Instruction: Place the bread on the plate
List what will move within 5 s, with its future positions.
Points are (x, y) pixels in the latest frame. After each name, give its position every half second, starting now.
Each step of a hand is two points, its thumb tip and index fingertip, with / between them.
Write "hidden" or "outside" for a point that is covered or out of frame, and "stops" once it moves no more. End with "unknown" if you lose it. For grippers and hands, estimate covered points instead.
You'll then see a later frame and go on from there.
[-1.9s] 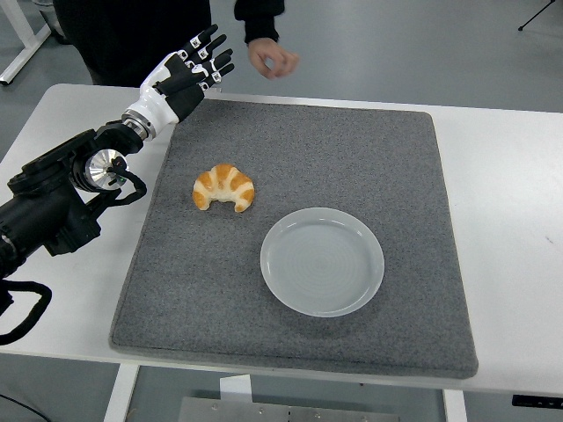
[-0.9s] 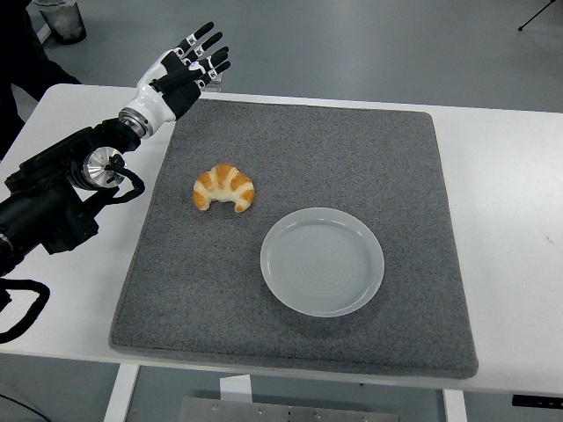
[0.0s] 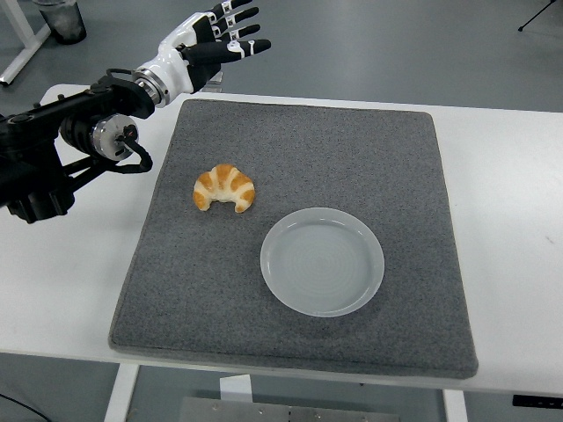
golden croissant: (223, 187) (223, 187) (223, 187) (223, 187) (223, 187) (224, 186) (227, 180) (228, 167) (216, 150) (195, 29) (324, 86)
black and white robot hand: (269, 44)/(251, 0) (297, 130)/(305, 69) (250, 181)/(269, 118) (235, 204)/(255, 144) (225, 208)/(242, 150) (235, 205)/(249, 152) (239, 196)/(252, 166) (240, 180)/(252, 153) (229, 161)/(239, 137) (211, 46)/(221, 15) (336, 106)/(358, 77)

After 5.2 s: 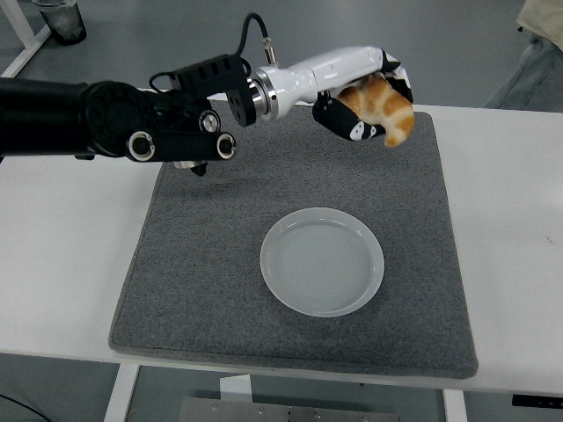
golden croissant: (375, 109) (360, 215) (344, 249) (335, 248) (332, 245) (329, 244) stops
black and white robot hand: (384, 130)/(412, 102) (368, 233)/(397, 213) (352, 265)/(378, 246) (343, 263)/(368, 243) (341, 260)/(365, 238) (336, 262)/(363, 233) (328, 263)/(367, 206) (325, 183)/(352, 110) (292, 78)/(294, 13) (244, 42)/(230, 1) (218, 43)/(197, 3)

